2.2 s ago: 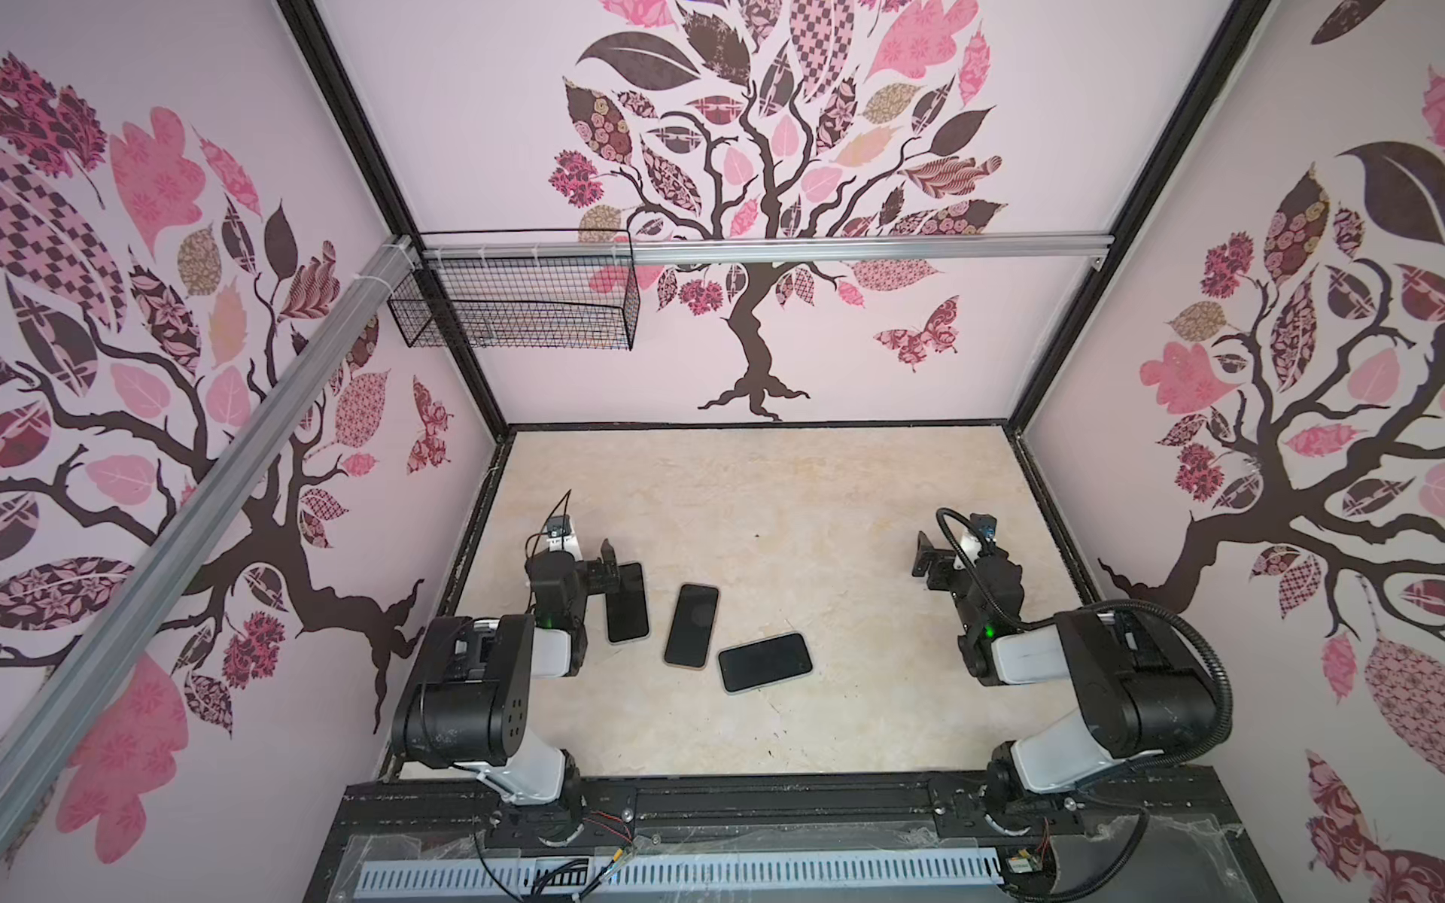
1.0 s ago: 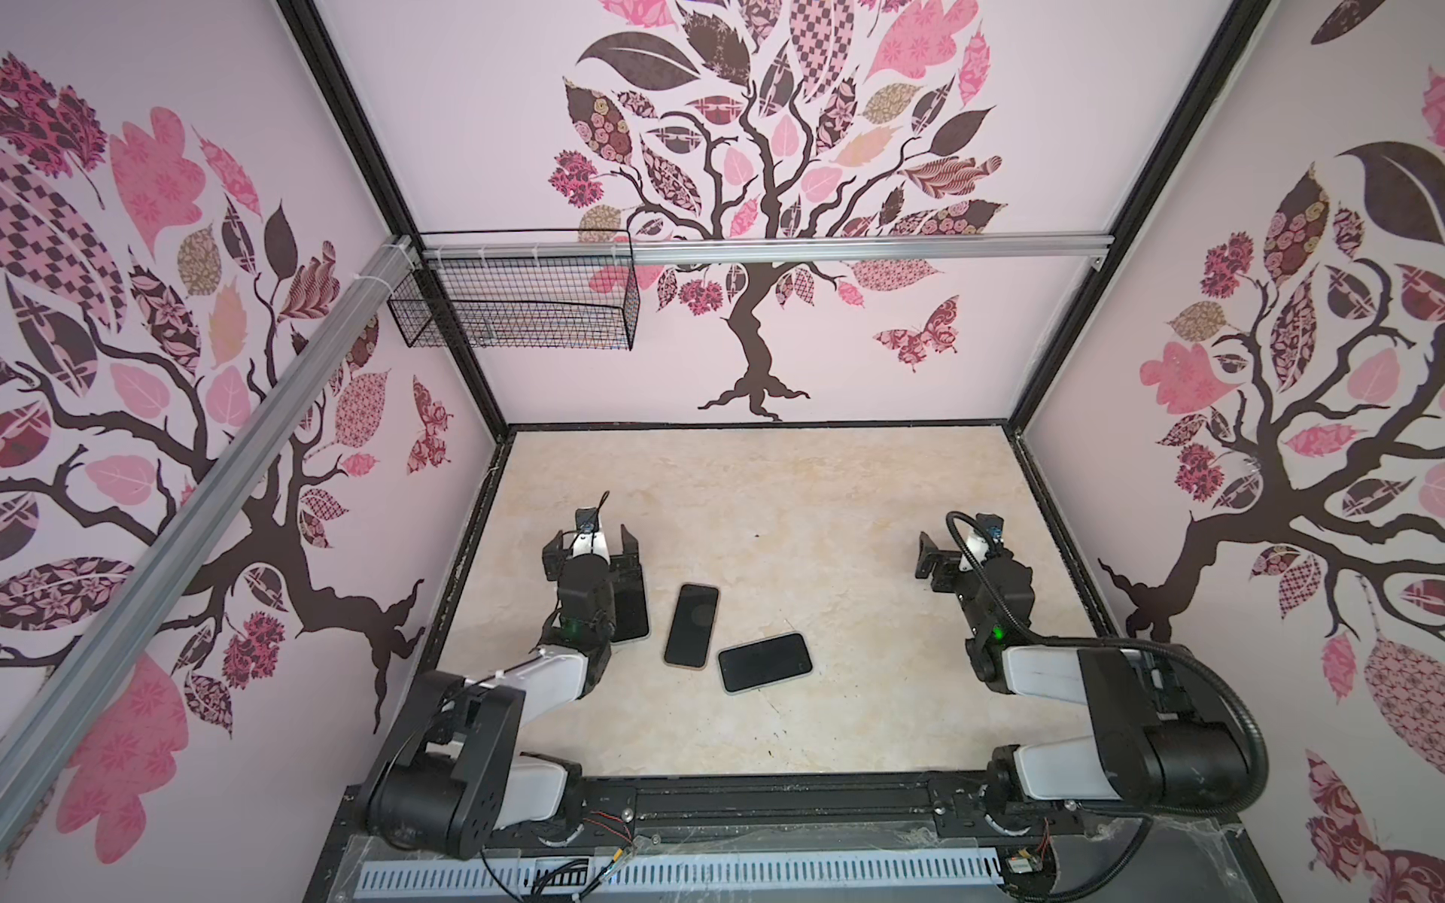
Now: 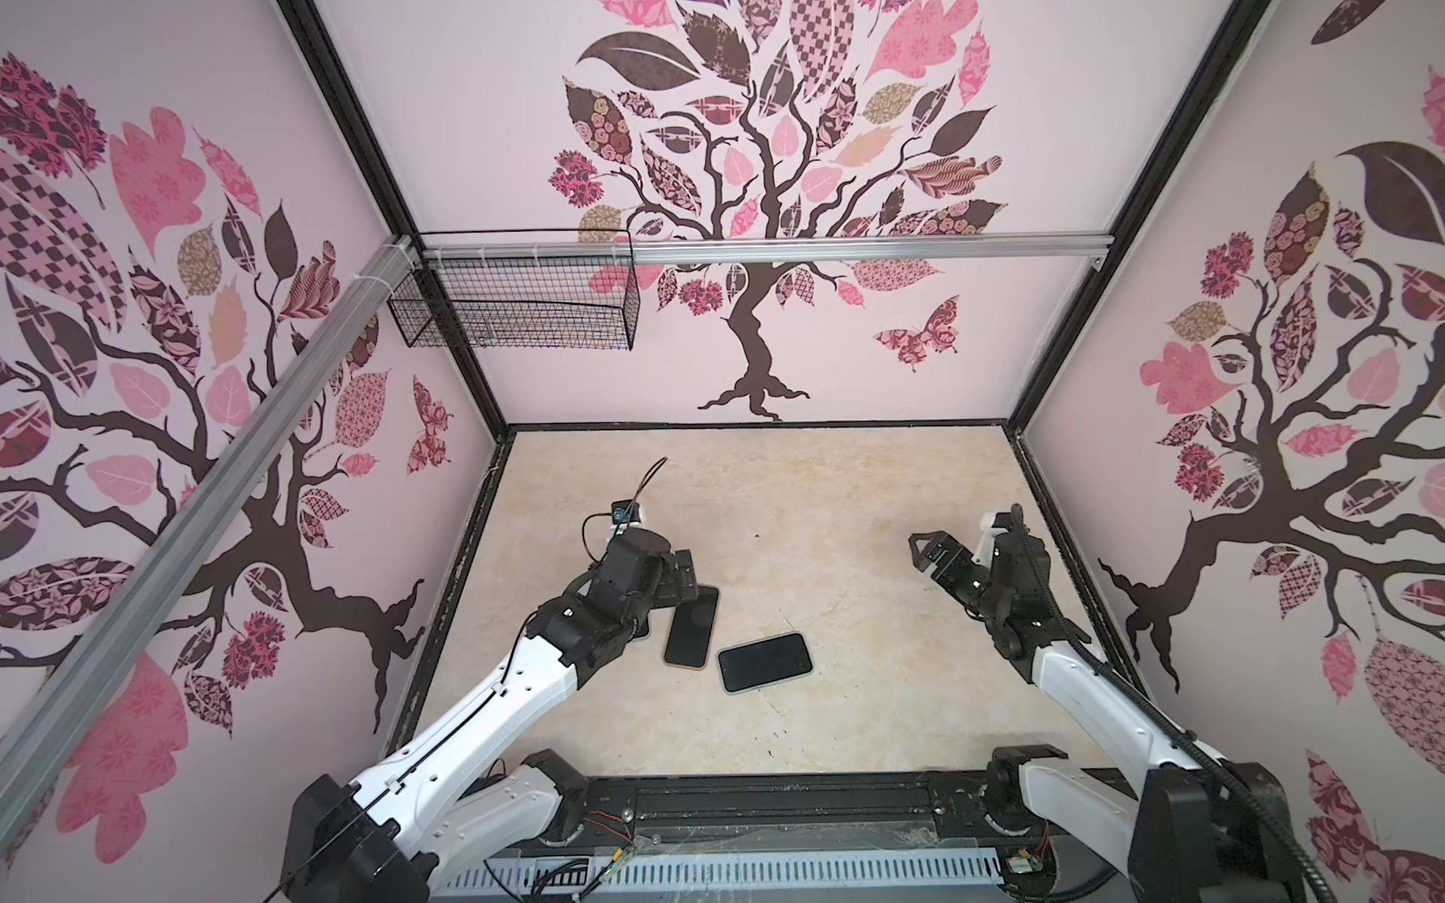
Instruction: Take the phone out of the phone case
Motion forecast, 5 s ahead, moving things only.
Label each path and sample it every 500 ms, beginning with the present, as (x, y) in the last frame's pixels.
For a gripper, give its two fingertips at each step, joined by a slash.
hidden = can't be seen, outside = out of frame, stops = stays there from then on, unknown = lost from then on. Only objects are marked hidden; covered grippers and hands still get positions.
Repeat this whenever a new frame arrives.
blue phone with black screen: (765, 661) (765, 661) (765, 661) (765, 661) (764, 658) (756, 642) (750, 633) (745, 625) (745, 624) (764, 627) (783, 629)
light blue phone case: (765, 661) (765, 661) (765, 661) (765, 661) (764, 658) (756, 642) (750, 633) (745, 625) (745, 624) (764, 627) (783, 629)
robot's left gripper: (628, 565)/(687, 557) (702, 609)/(755, 618) (670, 606)/(719, 599) (658, 607)/(708, 597) (656, 608)/(706, 598) (652, 608)/(702, 598) (637, 617)/(684, 601) (626, 622)/(673, 605) (621, 628)/(668, 611) (643, 627)/(691, 614) (721, 633)/(761, 633)
robot's right gripper: (913, 537)/(947, 566) (836, 594)/(883, 606) (782, 673)/(827, 674) (768, 680)/(812, 683) (760, 675)/(805, 678) (746, 626)/(794, 634) (740, 604)/(788, 612) (731, 588)/(780, 594) (732, 587)/(773, 591) (748, 592)/(789, 597) (780, 579)/(820, 590)

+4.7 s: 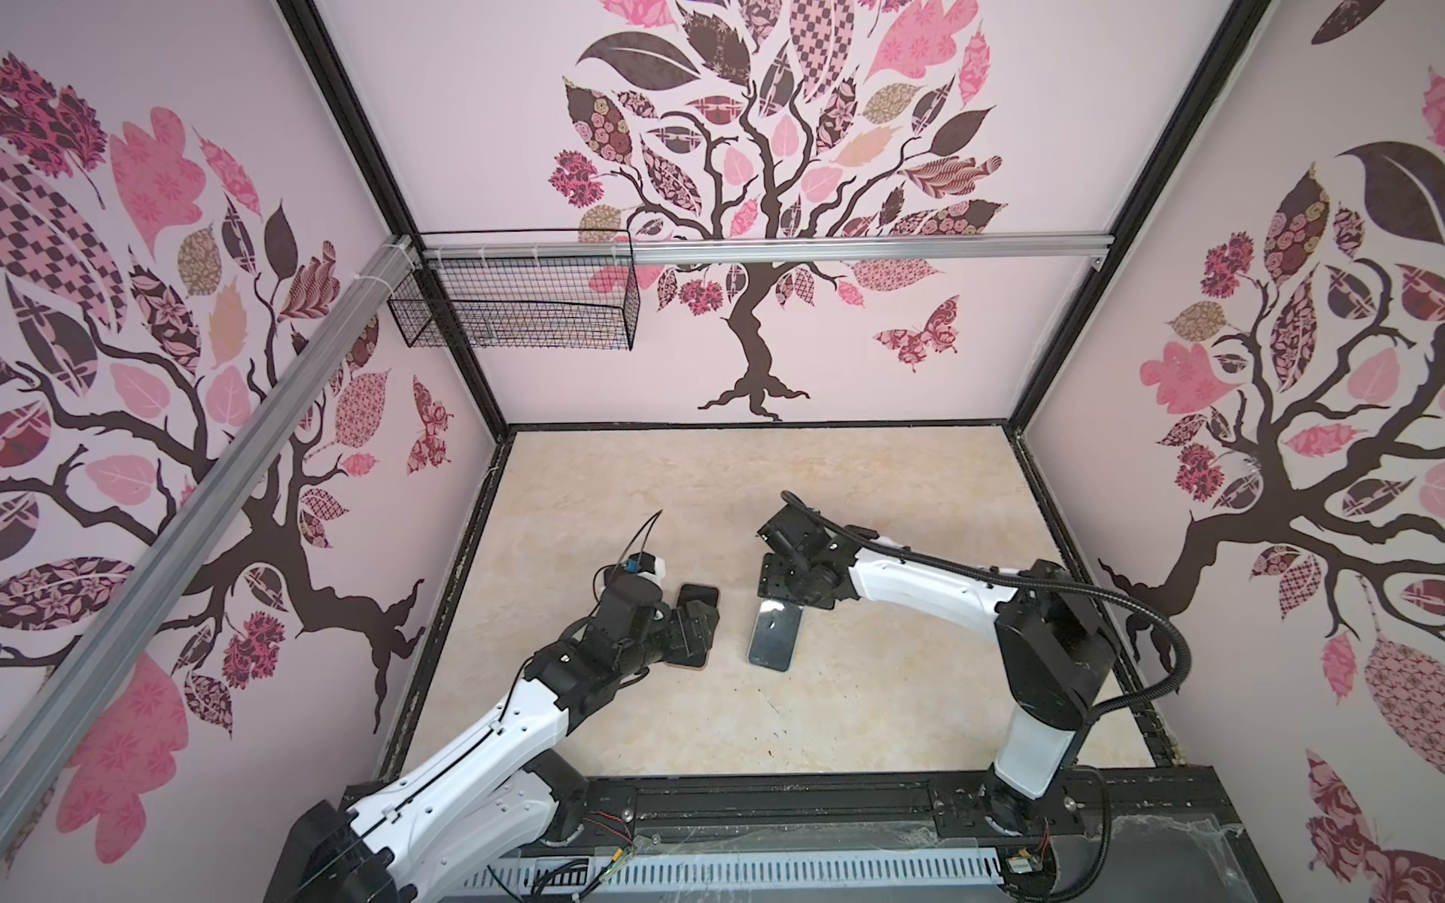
blue phone with black screen: (777, 630) (788, 628) (792, 630) (795, 632) (795, 625) (782, 595) (777, 580) (771, 565) (773, 573) (781, 583) (790, 593)
light blue phone case: (777, 630) (788, 628) (792, 630) (795, 632) (795, 625) (780, 595) (775, 580) (771, 565) (773, 573) (780, 582) (788, 591)
robot's left gripper: (672, 624)/(717, 615) (733, 632)/(771, 633) (764, 642)/(785, 642) (771, 651)/(785, 651) (782, 649)/(785, 649) (771, 625)/(774, 625) (762, 602)/(766, 603) (753, 587)/(756, 589) (755, 600)/(757, 602) (751, 617)/(753, 621) (759, 614)/(761, 618)
robot's right gripper: (766, 581)/(807, 590) (779, 581)/(818, 593) (784, 582)/(819, 598) (792, 587)/(823, 610) (793, 581)/(822, 605) (816, 528)/(855, 551) (838, 528)/(888, 522) (825, 568)/(855, 532) (808, 553)/(829, 522) (809, 543)/(816, 520) (810, 554)/(814, 534)

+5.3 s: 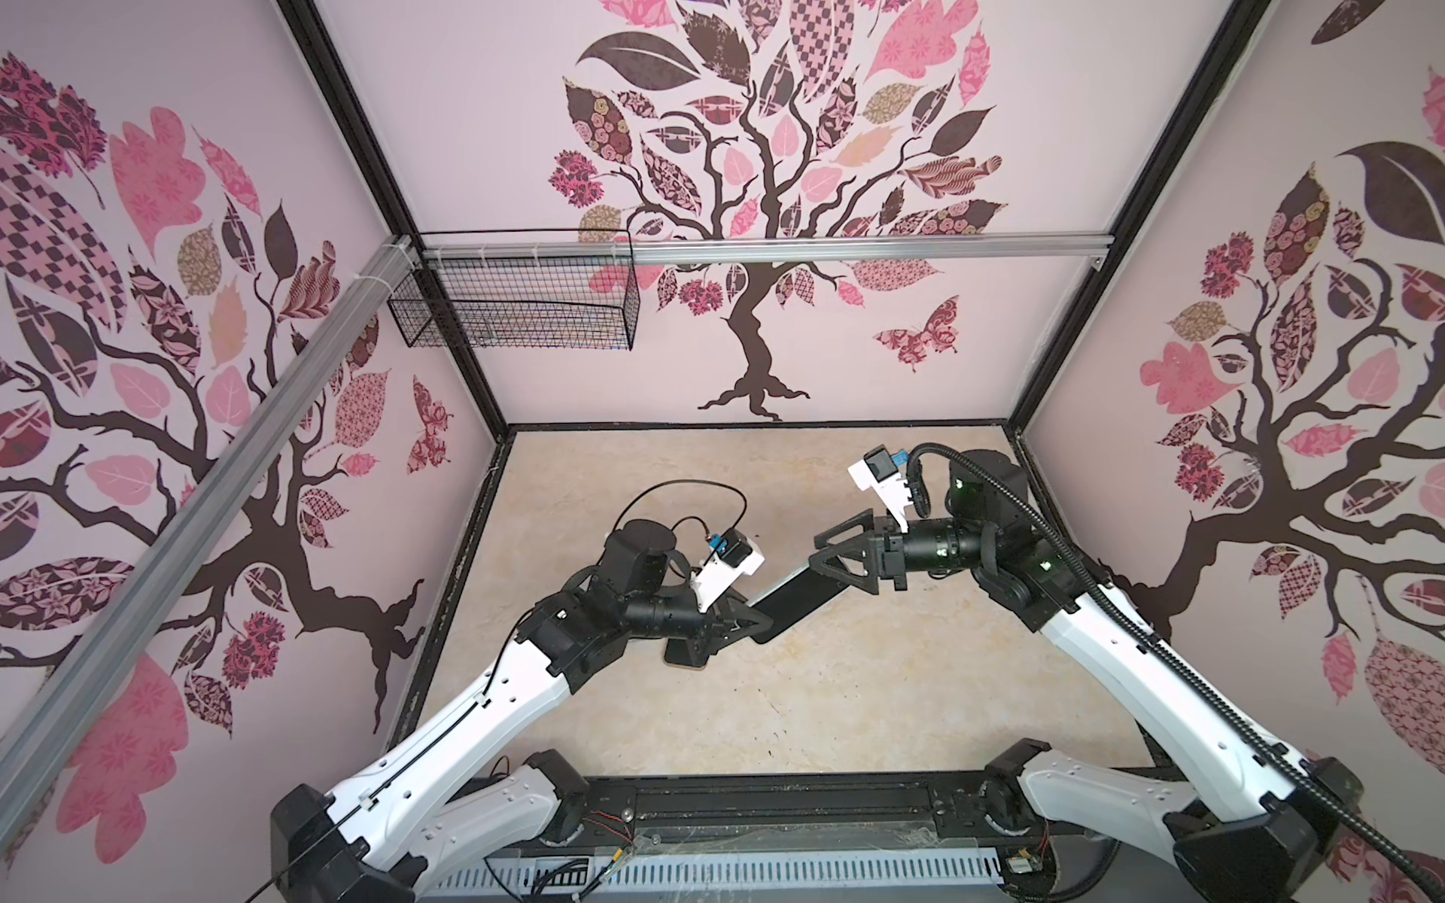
blue phone with black screen: (795, 598) (783, 598) (783, 606) (783, 608) (780, 610) (775, 611) (766, 606) (759, 605) stops
light blue phone case: (792, 596) (781, 594) (781, 601) (780, 604) (778, 605) (773, 607) (764, 602) (756, 600) stops
robot's left gripper: (767, 617)/(769, 621) (745, 614)/(747, 619) (751, 621)/(752, 627) (751, 623)/(752, 628) (750, 624)/(750, 629) (744, 624)/(745, 629) (737, 611)/(738, 617) (731, 606)/(732, 611) (728, 610)/(729, 615) (729, 614)/(730, 620) (746, 620)/(748, 626)
robot's right gripper: (811, 561)/(816, 542) (819, 564)/(820, 545) (823, 576)/(819, 557) (817, 584)/(813, 569) (811, 583)/(807, 573) (807, 586)/(803, 579) (804, 585)/(801, 580) (800, 584)/(798, 580) (795, 574)/(794, 572) (791, 574)/(791, 570) (811, 582)/(808, 570)

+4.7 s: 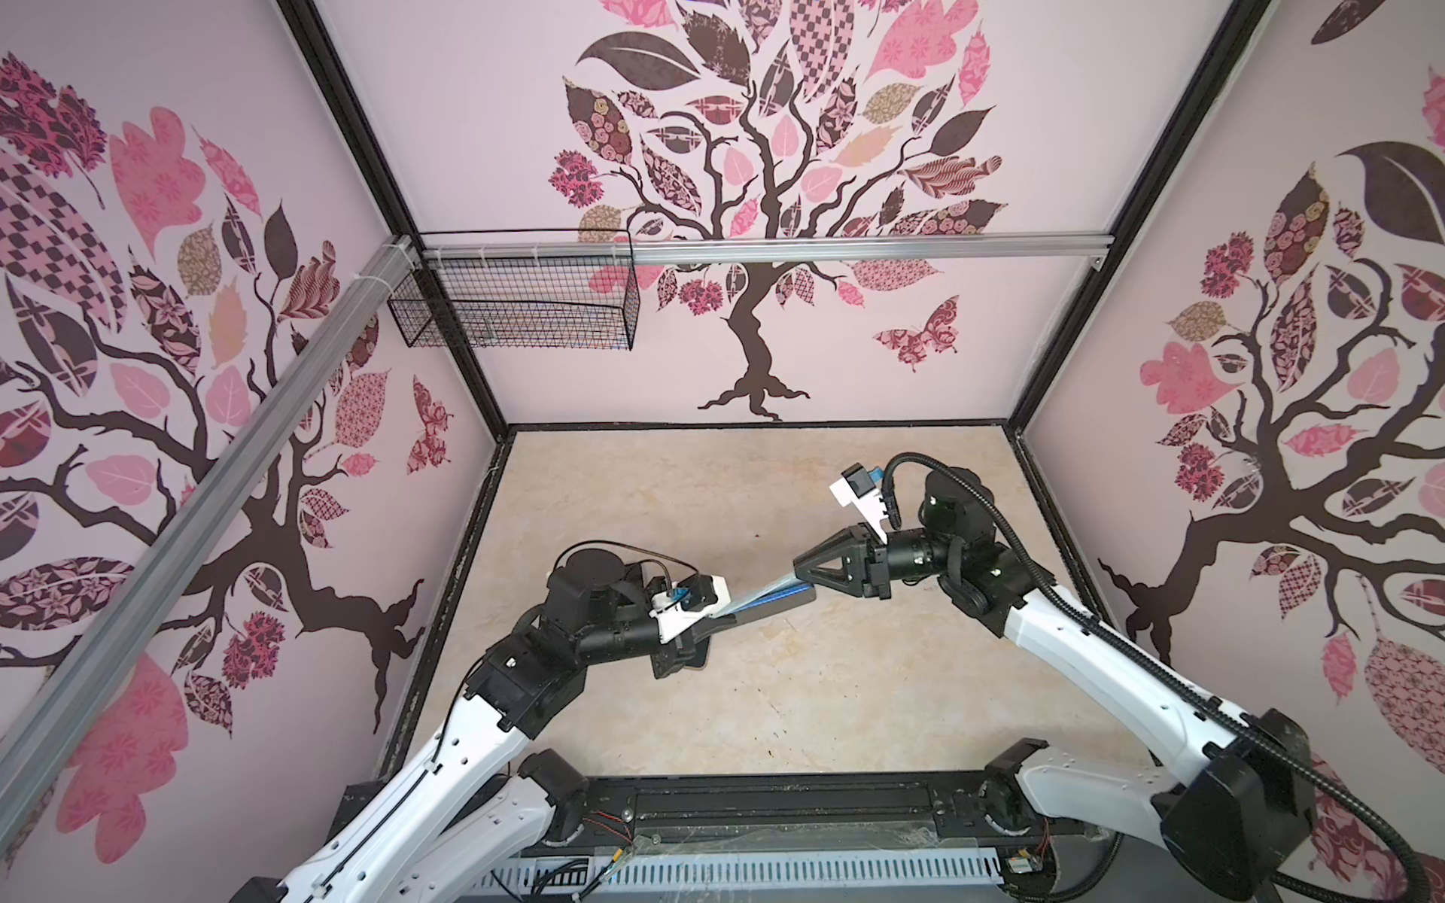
blue phone with black screen: (752, 607) (755, 606) (751, 569) (743, 512) (739, 497) (742, 498) (746, 502) (749, 506) (756, 517) (779, 544) (796, 548)
light blue phone case: (750, 600) (753, 599) (748, 563) (740, 509) (736, 495) (739, 496) (744, 500) (747, 504) (756, 515) (781, 540) (798, 543)
robot's left gripper: (734, 614)/(735, 619) (749, 619)/(750, 624) (724, 583)/(727, 589) (720, 528)/(722, 532) (717, 522)/(718, 526) (721, 523)/(722, 527) (728, 527)/(729, 531) (727, 529)/(728, 533) (713, 527)/(722, 547) (723, 531)/(742, 567) (758, 533)/(770, 565)
robot's right gripper: (795, 574)/(794, 568) (815, 581)/(812, 566) (840, 566)/(843, 529) (789, 557)/(787, 525) (752, 555)/(748, 524) (733, 554)/(729, 532) (731, 554)/(728, 535) (730, 549)/(729, 543) (740, 556)/(740, 549) (776, 573)/(778, 566) (800, 572)/(803, 565)

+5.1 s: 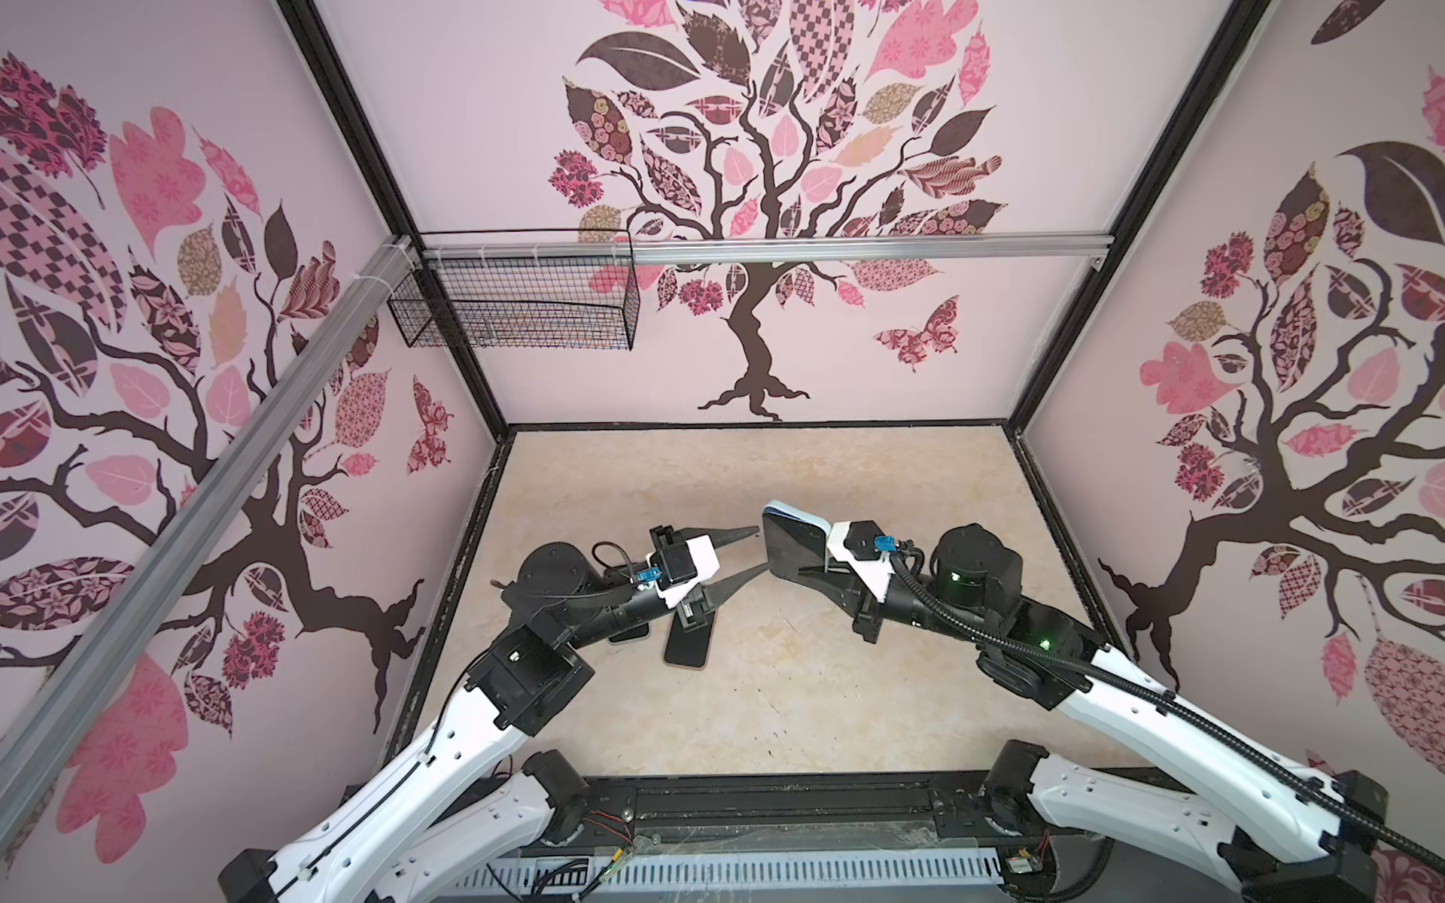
blue phone with black screen: (799, 549) (804, 555) (795, 564) (796, 564) (800, 564) (803, 563) (800, 562) (796, 573) (799, 591) stops
light blue phone case: (802, 544) (806, 551) (797, 560) (799, 560) (803, 560) (805, 558) (803, 557) (800, 567) (801, 585) stops
robot's left gripper: (759, 530)/(772, 562) (760, 527)/(773, 559) (761, 528)/(774, 560) (764, 529)/(775, 558) (764, 530)/(775, 559) (767, 533)/(777, 559) (769, 531)/(779, 557) (781, 548)/(787, 575) (788, 582)/(789, 610) stops
robot's right gripper: (800, 573)/(803, 566) (803, 581)/(806, 573) (798, 593)/(800, 585) (797, 595)/(799, 588) (799, 594)/(801, 587) (801, 594)/(803, 586) (800, 594)/(802, 586) (801, 603)/(803, 595) (800, 622)/(800, 613) stops

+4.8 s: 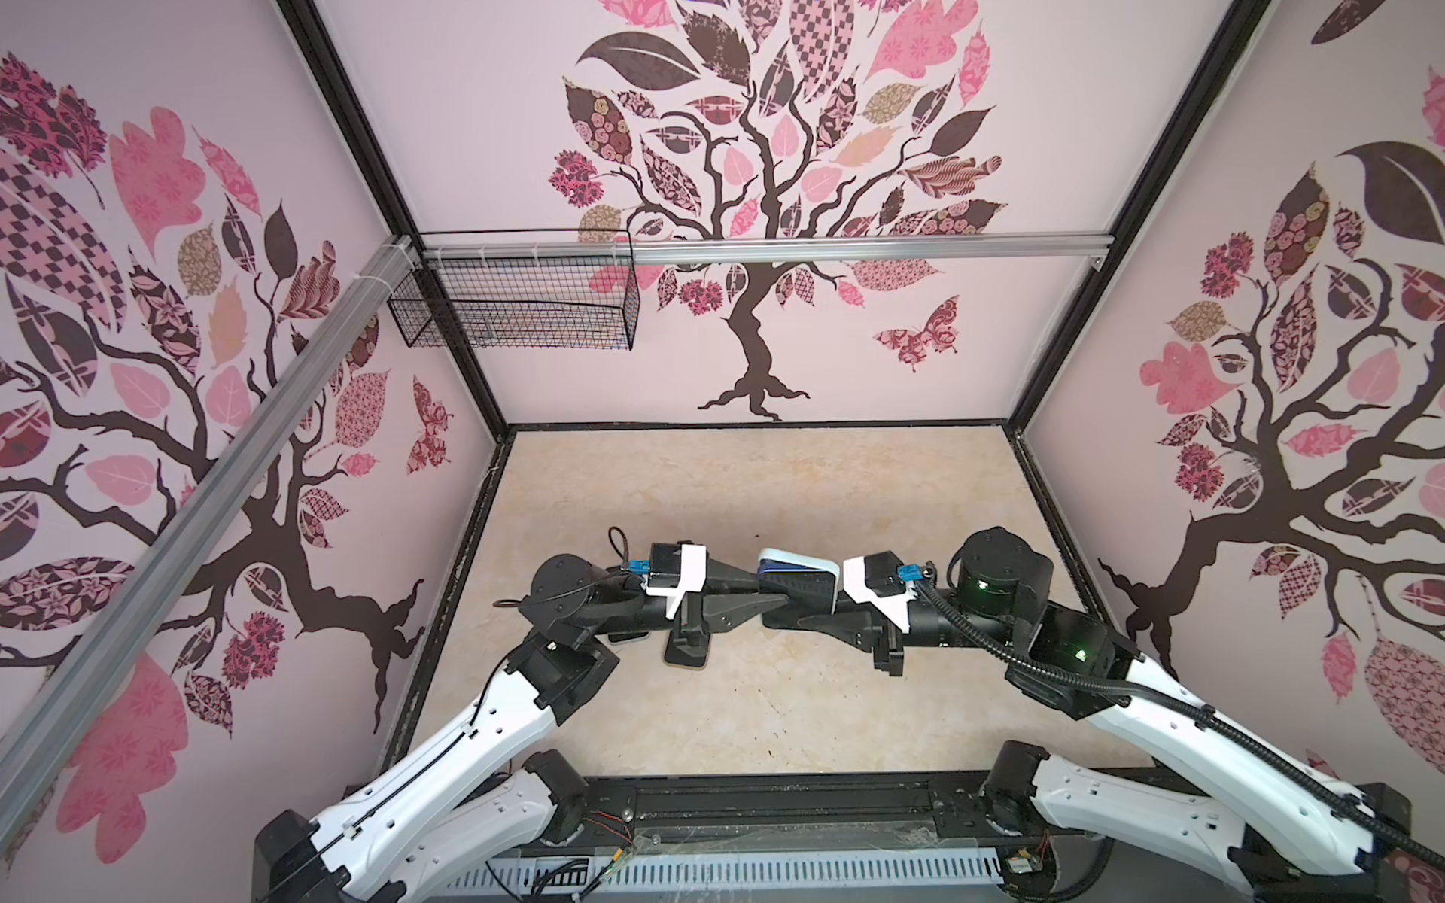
blue phone with black screen: (797, 591) (802, 610) (782, 617) (772, 622) (772, 624) (772, 625) (769, 622) (768, 624) (761, 632) (751, 615) (728, 598)
light blue phone case: (802, 587) (806, 603) (784, 612) (775, 617) (776, 619) (777, 621) (780, 619) (781, 621) (797, 610) (822, 610) (829, 612)
robot's left gripper: (790, 589)/(790, 601) (793, 608)/(793, 614) (778, 621)/(779, 626) (769, 628)/(769, 633) (768, 631)/(769, 636) (765, 629)/(766, 634) (764, 627)/(765, 632) (765, 625)/(765, 630) (763, 630)/(763, 636) (761, 610)/(763, 614) (728, 574)/(731, 575)
robot's right gripper: (799, 621)/(799, 612) (803, 628)/(804, 606) (814, 620)/(821, 582) (792, 620)/(798, 576) (778, 617)/(784, 580) (784, 612)/(789, 586) (786, 609)/(787, 602) (791, 602)/(793, 596) (809, 574)/(813, 570) (846, 576)/(850, 574) (839, 584)/(843, 582)

